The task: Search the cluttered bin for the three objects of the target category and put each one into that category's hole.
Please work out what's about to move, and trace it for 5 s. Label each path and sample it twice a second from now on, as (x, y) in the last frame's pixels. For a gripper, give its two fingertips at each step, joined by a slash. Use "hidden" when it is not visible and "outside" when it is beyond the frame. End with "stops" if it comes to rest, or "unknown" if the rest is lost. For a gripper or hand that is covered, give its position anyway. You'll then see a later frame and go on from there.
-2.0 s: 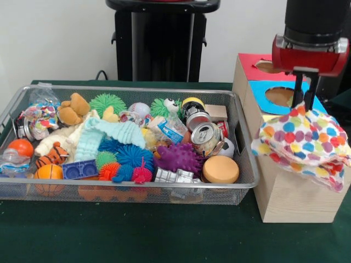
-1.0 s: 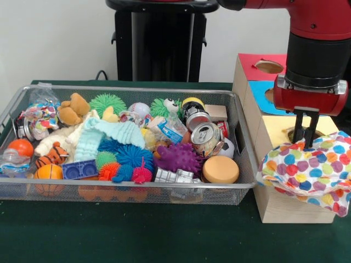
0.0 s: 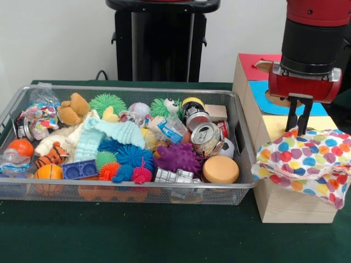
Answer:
polka-dot tissue paper: (305, 164) (306, 156) (310, 153) (307, 146) (307, 146) (307, 145) (306, 144) (306, 144) (306, 143) stops
gripper: (291, 133)/(291, 133) (297, 126)/(297, 126) (301, 128)/(301, 128) (289, 155)/(289, 155) (290, 161)/(290, 161) (290, 160)/(290, 160) (306, 161)/(286, 158) (306, 161)/(286, 158) (306, 161)/(286, 158) (303, 160)/(288, 157) (296, 156)/(296, 156)

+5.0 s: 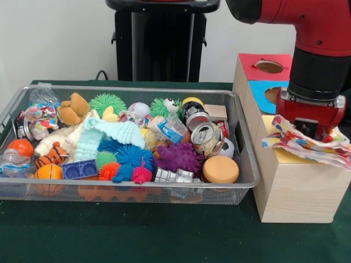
polka-dot tissue paper: (309, 143) (310, 142) (313, 139) (320, 127) (328, 103) (335, 73) (336, 57) (330, 56) (322, 62) (311, 68) (291, 124)
gripper: (296, 157)/(296, 157) (298, 154)/(298, 154) (300, 150)/(300, 150) (305, 141)/(305, 141) (316, 120)/(316, 120) (329, 87)/(329, 87) (332, 72)/(332, 72) (320, 72)/(320, 72) (308, 73)/(308, 73) (292, 72)/(292, 72) (298, 72)/(273, 67)

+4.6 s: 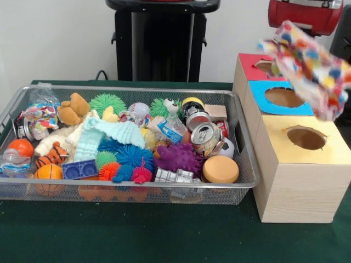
polka-dot tissue paper: (308, 70) (286, 138) stops
gripper: (289, 71)/(288, 71) (298, 72)/(273, 67) (297, 73)/(273, 68) (289, 80)/(283, 79) (290, 87)/(290, 87) (284, 101)/(284, 101) (284, 111)/(284, 111) (288, 112)/(288, 112) (303, 110)/(303, 110) (319, 113)/(319, 113) (287, 121)/(287, 121)

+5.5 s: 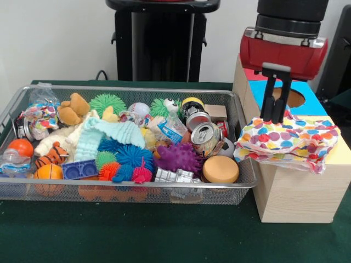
gripper: (267, 120)/(267, 120) (271, 121)/(271, 121) (279, 124)/(279, 124) (287, 129)/(287, 129) (289, 137)/(289, 137) (284, 153)/(284, 153) (285, 155)/(285, 155) (304, 130)/(304, 130) (320, 115)/(320, 115) (295, 136)/(295, 136) (285, 143)/(285, 143)

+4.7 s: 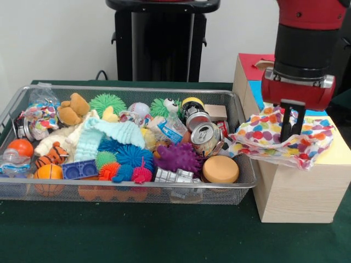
gripper: (284, 143)/(284, 143) (288, 141)/(288, 141) (301, 132)/(301, 132) (304, 131)/(304, 131) (286, 144)/(286, 144) (287, 148)/(287, 148) (309, 131)/(309, 131) (302, 97)/(302, 97) (297, 79)/(297, 79) (297, 81)/(297, 81) (291, 86)/(291, 86)

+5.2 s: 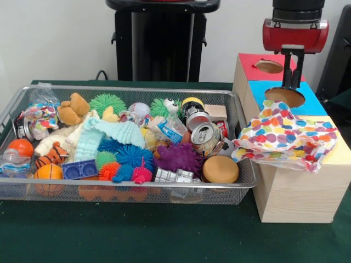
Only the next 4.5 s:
gripper: (287, 88)/(287, 88) (284, 96)/(284, 96) (293, 98)/(293, 98) (296, 93)/(296, 93) (303, 63)/(303, 63) (314, 67)/(314, 67) (312, 87)/(312, 87) (308, 94)/(308, 94) (310, 107)/(310, 107) (311, 115)/(311, 115)

